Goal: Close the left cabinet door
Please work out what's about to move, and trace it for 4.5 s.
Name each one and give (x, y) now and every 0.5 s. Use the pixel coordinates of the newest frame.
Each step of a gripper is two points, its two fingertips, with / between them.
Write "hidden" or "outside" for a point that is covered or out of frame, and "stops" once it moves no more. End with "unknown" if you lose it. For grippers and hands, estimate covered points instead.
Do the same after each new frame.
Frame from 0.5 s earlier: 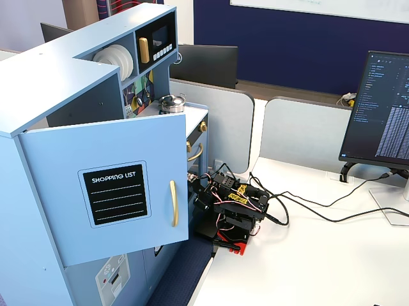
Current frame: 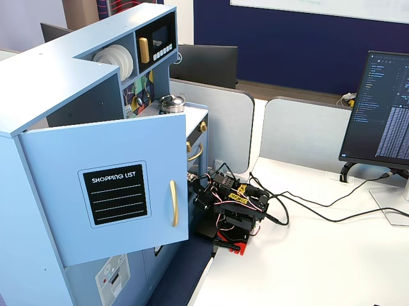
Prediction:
light blue cabinet door with shopping list: (113, 187) (113, 187) (113, 187) (113, 187) (111, 183) (105, 174) (88, 164) (85, 164) stops
black robot gripper: (192, 214)/(195, 215) (197, 232)/(202, 236) (201, 251)/(209, 256) (197, 271)/(206, 277) (172, 262)/(180, 268) (143, 238)/(149, 247) (122, 202)/(124, 211) (159, 208)/(162, 211) (180, 211)/(182, 213) (189, 213)/(191, 215)

